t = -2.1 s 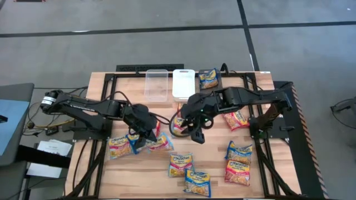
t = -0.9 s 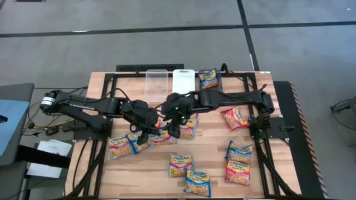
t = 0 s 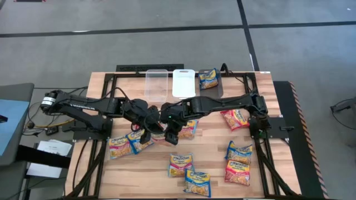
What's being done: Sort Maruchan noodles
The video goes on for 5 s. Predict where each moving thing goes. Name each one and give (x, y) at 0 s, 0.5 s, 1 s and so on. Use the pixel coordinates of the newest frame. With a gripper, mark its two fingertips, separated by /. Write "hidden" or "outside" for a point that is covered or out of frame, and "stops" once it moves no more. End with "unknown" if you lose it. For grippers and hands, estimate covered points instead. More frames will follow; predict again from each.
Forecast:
light blue and pink noodle packet: (165, 137) (166, 137) (168, 134) (173, 116) (179, 92) (182, 73) (183, 68) (181, 70) stops
robot's left gripper: (164, 132)/(164, 132) (165, 133)/(164, 133) (166, 125)/(165, 128) (163, 101)/(163, 104) (159, 89)/(160, 92) (157, 83)/(158, 86) (156, 81)/(158, 83) stops
robot's right gripper: (165, 136)/(166, 132) (166, 135)/(166, 134) (169, 131)/(169, 131) (176, 117)/(176, 116) (181, 91)/(181, 90) (186, 70)/(186, 69) (187, 68)/(187, 67) (186, 70)/(186, 69) (185, 71)/(185, 70) (186, 69)/(186, 68) (185, 72)/(185, 71)

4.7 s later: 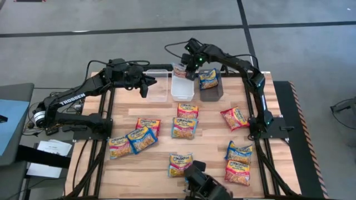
robot's left gripper: (155, 78)/(156, 80) (155, 78)/(156, 80) (155, 78)/(156, 80) (155, 78)/(156, 80) (154, 77)/(156, 80) (148, 77)/(150, 80) (139, 83)/(140, 86) (139, 87)/(140, 91) stops
robot's right gripper: (186, 71)/(186, 70) (185, 72)/(185, 72) (186, 74)/(187, 72) (188, 73)/(190, 68) (190, 72)/(192, 66) (195, 84)/(198, 79) (199, 108)/(201, 102) (202, 122)/(206, 115) (209, 129)/(213, 122) (222, 117)/(228, 111) (230, 118)/(237, 115)

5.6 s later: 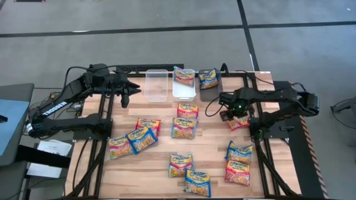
red noodle packet: (235, 118) (235, 118) (234, 118) (231, 117) (224, 118) (211, 111) (204, 101) (198, 96) (191, 99) (184, 100) (179, 101)
robot's left gripper: (140, 86)/(141, 89) (139, 85)/(140, 88) (139, 84)/(140, 87) (138, 83)/(140, 86) (140, 83)/(142, 87) (150, 77)/(154, 81) (163, 81)/(166, 81) (170, 86)/(173, 85) (174, 91)/(176, 90) (172, 94)/(175, 93) (170, 95)/(174, 94)
robot's right gripper: (231, 120)/(238, 118) (231, 120)/(237, 119) (233, 119)/(233, 119) (231, 119)/(231, 119) (224, 121)/(224, 121) (210, 113)/(210, 113) (203, 101)/(203, 101) (199, 97)/(199, 97) (192, 103)/(192, 103) (184, 102)/(184, 102) (182, 101)/(182, 101)

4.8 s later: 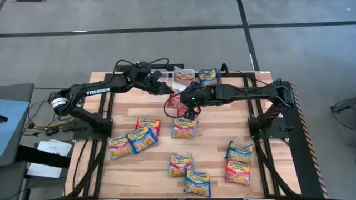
red noodle packet: (179, 101) (179, 101) (177, 100) (177, 99) (176, 94) (172, 84) (160, 68) (159, 70) (158, 72) stops
robot's left gripper: (171, 94)/(174, 93) (170, 95)/(173, 95) (171, 96)/(174, 96) (172, 95)/(173, 95) (172, 94)/(173, 94) (166, 80)/(167, 81) (154, 65)/(155, 66) (149, 69)/(151, 70) (150, 72)/(151, 73) stops
robot's right gripper: (182, 101)/(182, 101) (182, 102)/(182, 102) (179, 101)/(179, 101) (179, 102)/(179, 101) (179, 103)/(180, 99) (185, 89)/(187, 84) (191, 85)/(192, 80) (193, 80)/(195, 75) (195, 77)/(197, 72) stops

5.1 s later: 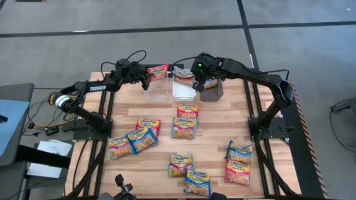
robot's left gripper: (152, 72)/(153, 74) (155, 74)/(156, 75) (153, 74)/(154, 75) (151, 72)/(154, 75) (146, 63)/(151, 65) (147, 61)/(149, 63) (158, 82)/(158, 84) (157, 99)/(154, 101) (153, 108)/(148, 112) (155, 107)/(151, 111) (157, 104)/(154, 108)
robot's right gripper: (195, 77)/(197, 72) (195, 77)/(197, 72) (194, 78)/(197, 73) (194, 78)/(197, 73) (195, 78)/(198, 74) (192, 87)/(194, 81) (190, 106)/(192, 99) (194, 123)/(197, 116) (186, 126)/(188, 118) (184, 117)/(185, 110) (183, 121)/(184, 114)

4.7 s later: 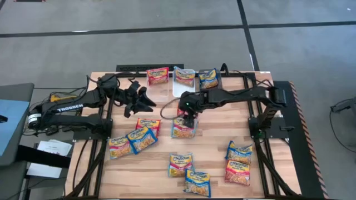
robot's right gripper: (183, 118)/(184, 110) (183, 123)/(184, 116) (186, 127)/(187, 121) (187, 127)/(187, 126) (186, 126)/(186, 126) (188, 116)/(188, 116) (189, 119)/(191, 114) (193, 119)/(196, 111) (191, 120)/(194, 113) (189, 118)/(191, 111) (187, 118)/(191, 111)

